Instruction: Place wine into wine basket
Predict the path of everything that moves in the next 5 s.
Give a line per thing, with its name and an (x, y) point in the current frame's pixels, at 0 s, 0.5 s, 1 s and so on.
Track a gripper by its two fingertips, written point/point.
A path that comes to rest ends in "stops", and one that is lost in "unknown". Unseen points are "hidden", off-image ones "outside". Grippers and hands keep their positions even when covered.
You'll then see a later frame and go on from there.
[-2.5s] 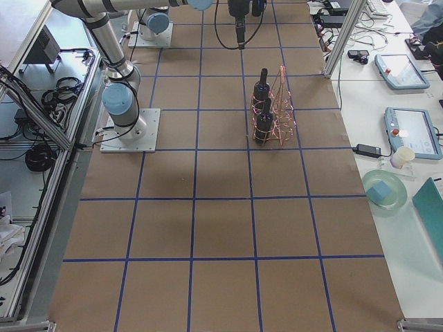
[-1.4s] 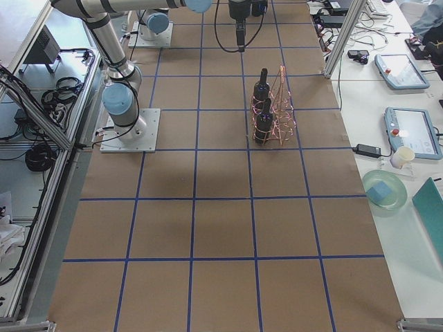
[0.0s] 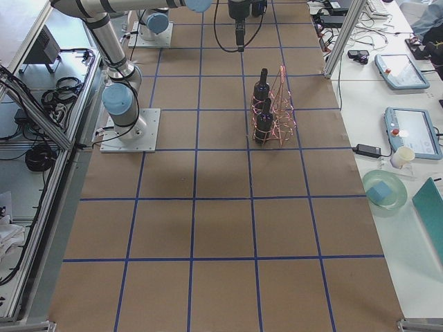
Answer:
robot's left gripper: outside outside outside outside outside outside outside outside outside outside (248, 12)/(248, 15)
robot's right gripper: (242, 38)/(241, 53) (242, 38)/(241, 53) (242, 38)/(241, 53) (243, 37)/(242, 52) (242, 38)/(241, 52) (242, 38)/(241, 53) (242, 38)/(241, 53) (248, 36)/(247, 51) stops

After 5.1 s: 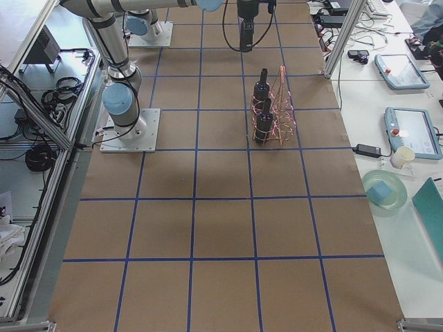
dark wine bottle: (245, 33) (236, 40) (230, 45) (229, 45) stops
robot's left gripper: (246, 14)/(246, 17) (235, 24)/(234, 27) (232, 26)/(231, 29) (230, 26)/(230, 29) (230, 26)/(230, 29) (229, 22)/(228, 27) outside/(236, 6) outside outside outside outside
robot's right gripper: (250, 37)/(249, 52) (249, 37)/(249, 52) (249, 37)/(249, 52) (249, 38)/(249, 52) (248, 39)/(248, 53) (248, 41)/(248, 55) (247, 40)/(248, 54) (246, 34)/(247, 48) (245, 22)/(243, 34) (237, 14)/(235, 25) (233, 17)/(231, 27)

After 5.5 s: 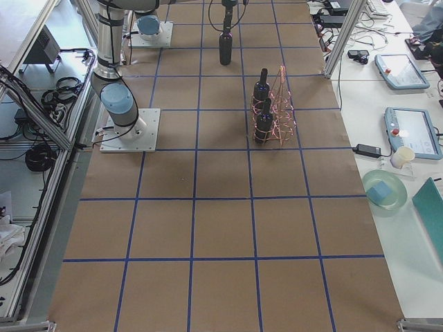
dark wine bottle: (226, 44) (226, 43) (226, 43) (227, 46) (231, 56) (238, 70) (246, 83) (254, 87) (262, 90) (267, 93) (266, 100)
robot's right gripper: (228, 23)/(227, 32) (225, 26)/(224, 31) (225, 26)/(224, 29) (227, 27)/(227, 31) (228, 45)/(228, 49) (234, 65)/(235, 70) (244, 65)/(245, 71) (261, 70)/(262, 75) (267, 74)/(268, 80) (266, 76)/(268, 81) (266, 83)/(267, 88)

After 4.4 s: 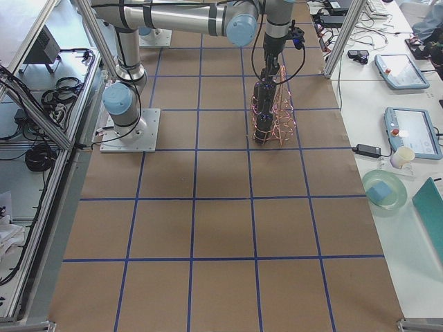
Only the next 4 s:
dark wine bottle: (267, 91) (267, 98) (266, 105) stops
robot's right gripper: (267, 75)/(268, 81) (266, 80)/(268, 85) (266, 89)/(267, 94) (265, 86)/(267, 95) (254, 58)/(258, 73) (232, 36)/(232, 50) (230, 34)/(230, 48) (236, 32)/(236, 47) (236, 33)/(237, 47)

